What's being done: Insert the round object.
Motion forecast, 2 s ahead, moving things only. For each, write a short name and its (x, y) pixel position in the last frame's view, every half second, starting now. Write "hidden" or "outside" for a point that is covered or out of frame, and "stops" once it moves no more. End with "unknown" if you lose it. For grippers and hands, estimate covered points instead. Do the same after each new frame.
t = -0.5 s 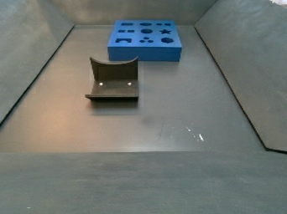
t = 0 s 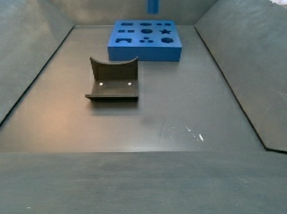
blue round peg: (153, 6) (152, 16) (149, 16) stops

